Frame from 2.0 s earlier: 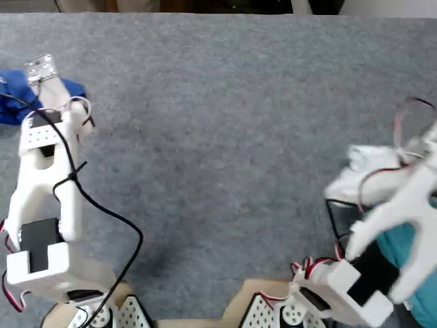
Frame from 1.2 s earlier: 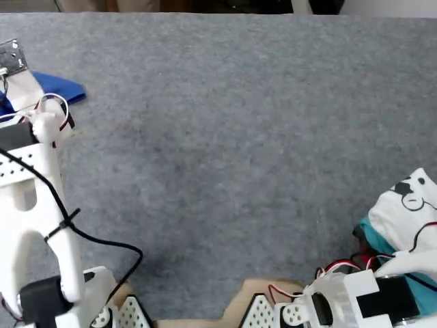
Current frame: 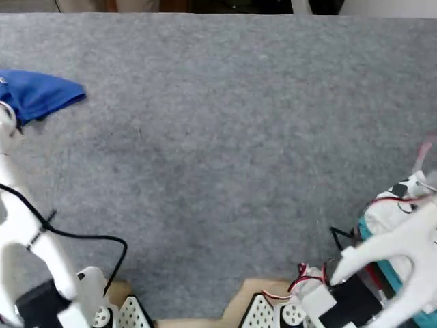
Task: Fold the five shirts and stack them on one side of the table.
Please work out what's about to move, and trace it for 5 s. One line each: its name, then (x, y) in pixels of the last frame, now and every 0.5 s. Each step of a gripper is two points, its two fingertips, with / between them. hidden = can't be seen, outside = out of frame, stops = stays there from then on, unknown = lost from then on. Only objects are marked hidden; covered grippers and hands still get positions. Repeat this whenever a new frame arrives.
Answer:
blue printed T-shirt: (29, 96) (29, 96) (29, 96) (40, 103) (51, 110) (91, 137) (113, 158) (118, 171) stops
left gripper: (11, 143)/(15, 141) outside (7, 120)/(12, 114) (51, 109)/(56, 104) (96, 97)/(100, 94) (144, 156)/(149, 155) (112, 187)/(117, 181) (26, 186)/(32, 172) (16, 213)/(19, 199) (29, 212)/(34, 197) (63, 197)/(70, 178)
right gripper: (432, 195)/(419, 184) (344, 137)/(332, 131) (329, 130)/(318, 124) (328, 131)/(317, 125) (327, 132)/(316, 126) (331, 128)/(319, 122) (279, 129)/(266, 127) (188, 134)/(175, 137) (141, 152)/(132, 155) (179, 120)/(171, 123) (219, 98)/(210, 100)

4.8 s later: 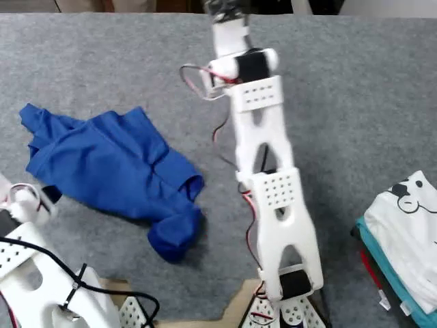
blue printed T-shirt: (118, 171) (118, 171) (118, 171) (118, 172) (125, 169) (162, 152) (200, 135) (220, 127) (216, 133) (211, 139) (208, 144)
left gripper: (51, 209)/(59, 191) (81, 180)/(88, 160) (63, 180)/(69, 162) (34, 187)/(38, 172) (11, 192)/(15, 180) (19, 191)/(25, 177) (27, 191)/(34, 175) (33, 189)/(42, 172) (37, 185)/(47, 168) (42, 180)/(51, 164) (67, 162)/(76, 147)
right gripper: (222, 93)/(212, 95) (216, 105)/(206, 107) (186, 127)/(178, 130) (151, 152)/(144, 155) (131, 167)/(126, 170) (175, 142)/(170, 144) (219, 116)/(215, 118) (235, 104)/(230, 105) (208, 110)/(201, 113) (180, 116)/(173, 120) (190, 111)/(181, 114)

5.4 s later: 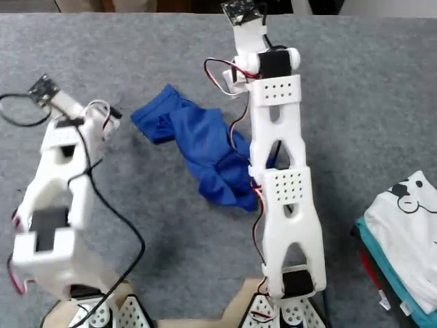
blue printed T-shirt: (209, 149) (201, 154) (193, 159) (184, 163) (184, 165) (184, 165) (197, 162) (218, 157) (235, 153) (239, 154) (233, 150)
left gripper: (111, 131)/(120, 118) (122, 115)/(129, 104) (132, 98)/(138, 91) (142, 81)/(147, 77) (90, 79)/(104, 65) (50, 103)/(68, 97) (69, 124)/(89, 123) (111, 138)/(131, 136) (151, 148)/(170, 145) (188, 144)/(198, 142) (193, 129)/(198, 127)
right gripper: (243, 92)/(233, 94) (228, 114)/(218, 116) (213, 136)/(204, 138) (197, 157)/(190, 160) (192, 131)/(182, 134) (168, 125)/(159, 128) (189, 128)/(182, 129) (248, 122)/(243, 122) (296, 116)/(291, 116) (297, 115)/(292, 114) (298, 114)/(293, 113)

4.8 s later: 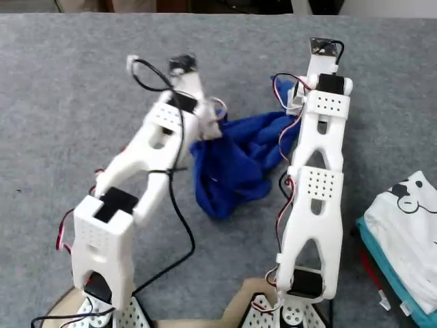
blue printed T-shirt: (240, 154) (222, 143) (189, 96) (183, 82) (166, 117) (171, 122) (171, 122) (171, 124) (177, 133) (196, 153) (203, 170)
left gripper: (210, 141)/(215, 139) (168, 111)/(172, 108) (88, 57)/(92, 53) (73, 38)/(77, 34) (89, 42)/(94, 38) (113, 56)/(118, 53) (113, 58)/(118, 55) (112, 59)/(117, 56) (123, 69)/(127, 66) (163, 79)/(168, 77) (179, 91)/(187, 88)
right gripper: (298, 113)/(293, 113) (299, 114)/(294, 113) (307, 92)/(303, 90) (310, 90)/(303, 89) (285, 154)/(273, 157) (234, 129)/(222, 132) (216, 127)/(207, 129) (228, 130)/(224, 131) (247, 139)/(242, 141) (261, 179)/(257, 181) (274, 201)/(267, 202)

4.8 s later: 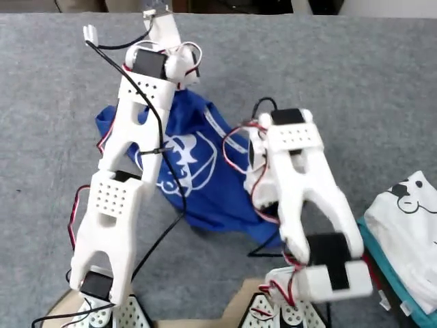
blue printed T-shirt: (201, 168) (205, 173) (208, 176) stops
left gripper: (184, 92)/(188, 90) (171, 90)/(183, 83) (140, 91)/(156, 82) (103, 104)/(119, 96) (94, 118)/(104, 111) (96, 120)/(100, 116) stops
right gripper: (270, 208)/(265, 209) (283, 187)/(271, 186) (265, 149)/(252, 149) (227, 109)/(216, 110) (211, 99)/(202, 100) (202, 101)/(196, 102) (197, 104)/(191, 104) (193, 106)/(186, 106) (204, 97)/(196, 96) (201, 97)/(192, 96) (188, 105)/(181, 105)

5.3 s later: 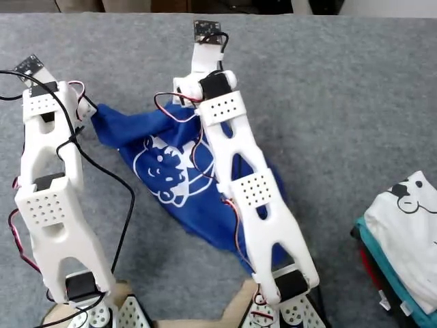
blue printed T-shirt: (205, 177) (205, 176) (203, 167) (205, 167) (206, 168) (206, 169) stops
left gripper: (94, 118)/(98, 113) (94, 118)/(98, 113) (95, 118)/(99, 113) (103, 121)/(107, 116) (109, 123)/(113, 119) (108, 125)/(113, 121) (107, 127)/(111, 123) (102, 128)/(106, 124) (98, 128)/(102, 124) stops
right gripper: (187, 107)/(182, 107) (193, 102)/(188, 102) (212, 64)/(208, 63) (220, 75)/(215, 74) (227, 86)/(221, 85) (226, 96)/(220, 96) (228, 104)/(221, 104) (239, 102)/(231, 102) (251, 100)/(242, 100) (233, 99)/(224, 100) (216, 99)/(207, 100)

